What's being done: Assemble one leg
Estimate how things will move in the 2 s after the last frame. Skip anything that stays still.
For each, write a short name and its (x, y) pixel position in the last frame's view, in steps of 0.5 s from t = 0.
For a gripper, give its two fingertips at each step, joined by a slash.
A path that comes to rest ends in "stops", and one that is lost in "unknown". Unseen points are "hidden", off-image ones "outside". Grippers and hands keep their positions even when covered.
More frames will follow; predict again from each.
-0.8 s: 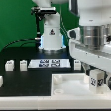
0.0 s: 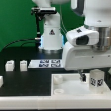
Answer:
white leg with marker tags: (96, 82) (96, 82) (95, 81) (94, 81) (86, 80)
white square tabletop: (78, 86) (78, 86) (77, 85) (75, 84) (67, 81)
gripper: (86, 80)/(106, 78) (88, 81)/(102, 77) (92, 80)/(100, 78) (92, 78)/(101, 79) (84, 76)/(92, 80)

